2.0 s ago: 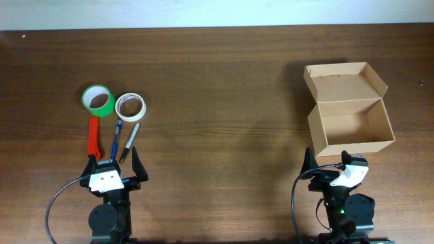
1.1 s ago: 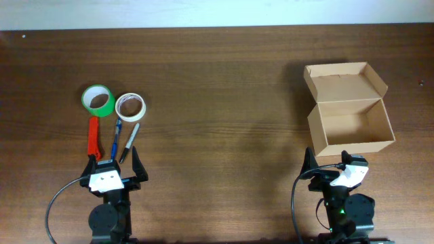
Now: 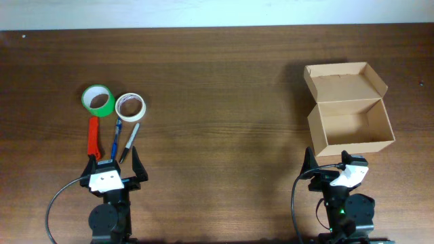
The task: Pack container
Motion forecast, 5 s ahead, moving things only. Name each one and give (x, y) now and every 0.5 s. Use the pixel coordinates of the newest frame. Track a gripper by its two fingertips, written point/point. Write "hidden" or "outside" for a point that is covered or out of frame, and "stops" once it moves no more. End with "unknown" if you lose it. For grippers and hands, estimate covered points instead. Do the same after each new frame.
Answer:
open cardboard box: (349, 109) (349, 109) (349, 109) (349, 109) (349, 109) (349, 109) (348, 100) (346, 77) (315, 44) (270, 47) (244, 53)
robot's left gripper: (94, 155)/(132, 148) (93, 154)/(131, 146) (67, 124)/(113, 119) (50, 62)/(97, 64) (66, 75)/(108, 79) stops
robot's right gripper: (309, 149)/(342, 152) (312, 147)/(345, 151) (360, 103)/(399, 117) (401, 30)/(431, 48) (346, 69)/(378, 80) (316, 111)/(349, 115) (316, 132)/(327, 133) (310, 104)/(310, 104) (275, 67)/(275, 67) (236, 58)/(236, 58) (205, 72)/(205, 72)

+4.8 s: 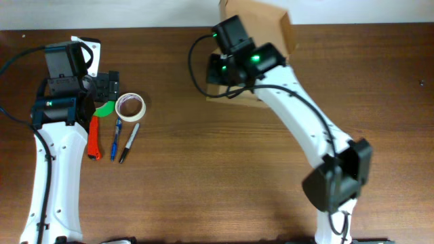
open cardboard box: (251, 54) (234, 52) (224, 68) (220, 75) (229, 80) (241, 90) (246, 97) (242, 95) stops
robot's left gripper: (67, 75)/(108, 80) (70, 76)/(111, 80) (72, 75)/(113, 80) (74, 80)/(114, 85) (74, 80)/(114, 85) (74, 80)/(114, 85) (74, 80)/(114, 85) (74, 80)/(115, 85) (74, 80)/(115, 85) (74, 80)/(115, 85) (73, 76)/(114, 81)
robot's right gripper: (214, 75)/(214, 75) (201, 82)/(202, 82) (198, 103)/(198, 103) (197, 106)/(197, 106) (197, 106)/(197, 106) (205, 106)/(205, 106) (210, 104)/(210, 104) (204, 99)/(206, 100) (200, 97)/(212, 102) (200, 66)/(212, 67) (258, 40)/(264, 40)

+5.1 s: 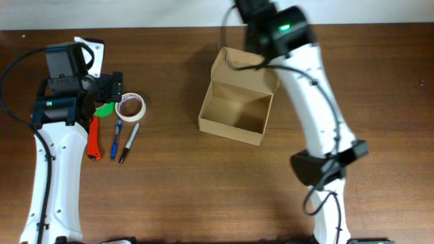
open cardboard box: (240, 96) (240, 96) (239, 96) (231, 94) (225, 92) stops
robot's left gripper: (73, 75)/(113, 80) (73, 75)/(114, 80) (73, 75)/(114, 80) (73, 75)/(114, 80) (73, 75)/(114, 80) (73, 75)/(114, 80) (80, 73)/(116, 78) (72, 89)/(102, 90) (71, 96)/(96, 96) (64, 102)/(86, 98) (76, 109)/(95, 106)
robot's right gripper: (279, 37)/(284, 38) (323, 92)/(328, 93) (292, 120)/(292, 120) (264, 116)/(264, 116) (253, 116)/(253, 116) (322, 72)/(326, 73) (380, 65)/(415, 82) stops

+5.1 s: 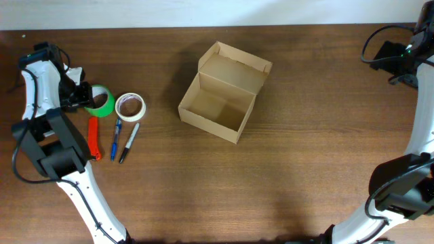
green tape roll: (98, 100) (138, 88) (178, 76) (211, 68) (217, 82) (223, 95) (229, 107) (231, 112) stops
robot's left gripper: (80, 111)/(96, 108) (88, 99)/(89, 99) (138, 38)/(139, 38) (205, 73)/(205, 74) (202, 84)/(202, 85) (219, 92)/(219, 93) (220, 95)/(221, 96) (225, 102)/(225, 103) stops

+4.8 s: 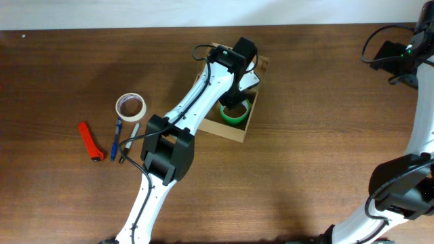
white tape roll: (130, 107) (130, 107) (130, 107) (130, 107) hidden (130, 107) (130, 107) (130, 107) (130, 105) (128, 100) (127, 96)
robot's left gripper: (228, 100)/(228, 101) (227, 101)/(228, 101) (226, 101)/(228, 104) (220, 102)/(225, 108) (177, 48)/(191, 60) (88, 85)/(117, 91) (104, 104)/(127, 107) (112, 109)/(132, 111) (113, 108)/(132, 110) (107, 112)/(122, 113) (116, 113)/(116, 113)

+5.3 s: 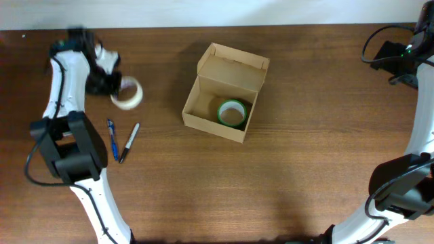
white tape roll: (126, 93) (189, 64) (219, 83) (228, 102) (232, 111) stops
robot's left gripper: (116, 89)/(116, 89) (167, 43)/(167, 43) (222, 79)/(222, 79) (221, 90)/(221, 91) (227, 100)/(227, 100) (226, 101)/(230, 107) (219, 87)/(230, 107) (155, 44)/(160, 47) (67, 131)/(76, 127) (86, 156)/(100, 148) (90, 162)/(105, 152)

